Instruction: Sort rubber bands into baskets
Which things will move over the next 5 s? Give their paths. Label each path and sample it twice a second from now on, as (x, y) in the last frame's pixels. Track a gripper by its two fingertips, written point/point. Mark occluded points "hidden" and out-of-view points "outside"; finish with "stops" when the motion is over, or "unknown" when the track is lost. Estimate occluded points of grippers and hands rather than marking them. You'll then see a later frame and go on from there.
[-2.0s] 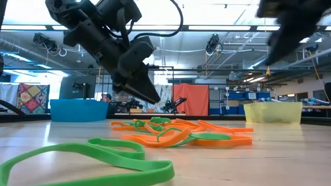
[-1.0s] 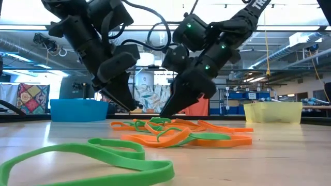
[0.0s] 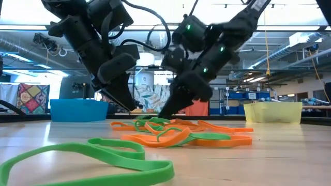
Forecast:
robot's left gripper: (130, 110)/(133, 110) (129, 110)/(133, 110) (131, 109)/(135, 108) (131, 109)/(135, 108) (133, 107)/(137, 107) (139, 104)/(142, 103) (116, 104)/(118, 106) (125, 93)/(127, 95) (153, 95)/(155, 95) (158, 120)/(159, 121) (158, 117)/(158, 117)
robot's right gripper: (160, 116)/(160, 116) (226, 65)/(226, 65) outside outside outside (229, 87)/(224, 87) (165, 106)/(166, 106) (169, 112)/(166, 112) (188, 82)/(185, 88) (187, 70)/(185, 75) (193, 79)/(191, 84)

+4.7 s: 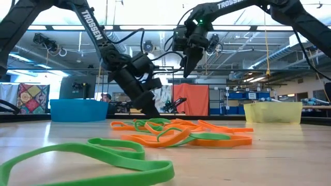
green rubber band: hidden (162, 107) (164, 106) (166, 104) (169, 103) (180, 100) (222, 84) (289, 76) hidden hidden hidden
robot's left gripper: (160, 123)/(160, 124) (161, 107)/(161, 107) (164, 94)/(164, 94) (165, 93)/(165, 93) (166, 93)/(166, 93) (168, 91)/(168, 91) (183, 75)/(184, 73) (194, 64)/(194, 61) (192, 51)/(194, 48) (175, 40)/(177, 38) (136, 54)/(136, 51)
robot's right gripper: (187, 71)/(184, 76) (195, 96)/(193, 101) (166, 104)/(166, 109) (163, 92)/(163, 97) (165, 98)/(165, 98) (185, 90)/(185, 90) (225, 77)/(225, 77) (302, 65)/(302, 65) outside outside outside

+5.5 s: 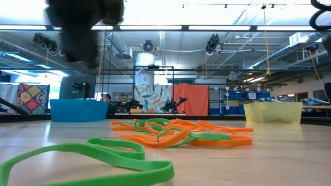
green rubber band: hidden hidden hidden hidden hidden hidden (69, 32) (121, 10) (173, 7) (195, 8) (223, 10)
robot's left gripper: (90, 70)/(90, 67) outside outside outside outside outside (2, 66)/(2, 66) outside outside outside outside
robot's right gripper: outside outside (307, 22)/(299, 30) (314, 23)/(304, 31) (314, 22)/(304, 30) (321, 19)/(309, 28) (256, 44)/(254, 48) (212, 5)/(207, 14) (190, 7)/(192, 12) (192, 3)/(194, 7) (190, 4)/(191, 5)

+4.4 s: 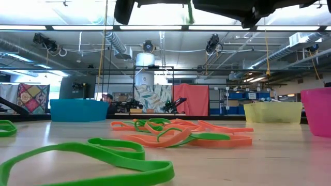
green rubber band: (189, 8) (217, 9) (245, 10) hidden hidden hidden hidden hidden hidden hidden hidden
pink basket: (320, 112) (320, 112) (320, 112) (320, 112) (320, 112) (320, 112) (320, 112) (325, 115) (329, 117) (328, 110) (328, 110)
robot's left gripper: outside outside (185, 12)/(189, 7) (156, 51)/(159, 42) (145, 51)/(146, 39) (110, 87)/(111, 80) (86, 98)/(86, 92) outside (19, 113)/(18, 115) (19, 110)/(17, 113) outside
robot's right gripper: (193, 2)/(194, 6) (190, 1)/(191, 5) (227, 2)/(227, 2) (330, 28)/(330, 28) outside outside (304, 45)/(287, 59) (329, 117)/(310, 119) outside/(326, 112) (317, 101)/(302, 99) (317, 100)/(302, 98)

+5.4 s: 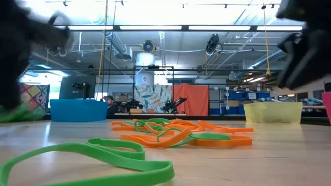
green rubber band: (25, 113) (110, 45) (132, 10) (150, 16) (164, 24) (169, 42) (173, 60) (176, 71) hidden hidden hidden
green rubber band: (10, 115) (90, 54) (116, 18) (134, 24) (142, 34) (113, 56) (83, 78) (60, 96) (48, 109) (35, 122) (30, 128)
robot's left gripper: (18, 117)/(18, 118) (110, 55)/(109, 55) (145, 9)/(144, 7) (149, 16)/(149, 15) (166, 24)/(166, 23) (165, 25)/(165, 23) (110, 76)/(111, 75) (50, 105)/(49, 107) (14, 117)/(12, 120) (47, 114)/(46, 115) (73, 110)/(73, 110)
robot's right gripper: (289, 88)/(279, 87) (206, 19)/(202, 31) outside/(170, 4) outside outside/(160, 21) (162, 15)/(162, 16) (165, 49)/(165, 49) (198, 58)/(198, 58) outside outside outside

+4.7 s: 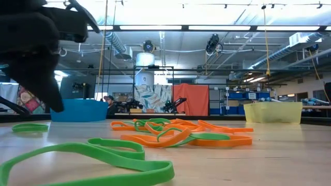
green rubber band: (30, 128) (30, 128) (30, 128) (29, 128) (26, 128) (43, 116) (91, 88) (139, 61) (188, 34) (211, 21) (217, 17)
robot's left gripper: (62, 111)/(62, 112) (92, 101)/(92, 101) (71, 113)/(71, 113) (35, 134)/(37, 139) (33, 137)/(33, 138) (67, 107)/(67, 107) (118, 74)/(118, 74) (172, 56)/(172, 56) outside outside outside
robot's right gripper: outside outside outside (330, 31)/(319, 38) (296, 33)/(292, 38) (283, 59)/(281, 60) (256, 40)/(256, 44) (240, 31)/(237, 42) (226, 27)/(221, 37) (225, 1)/(217, 15) (216, 10)/(216, 11)

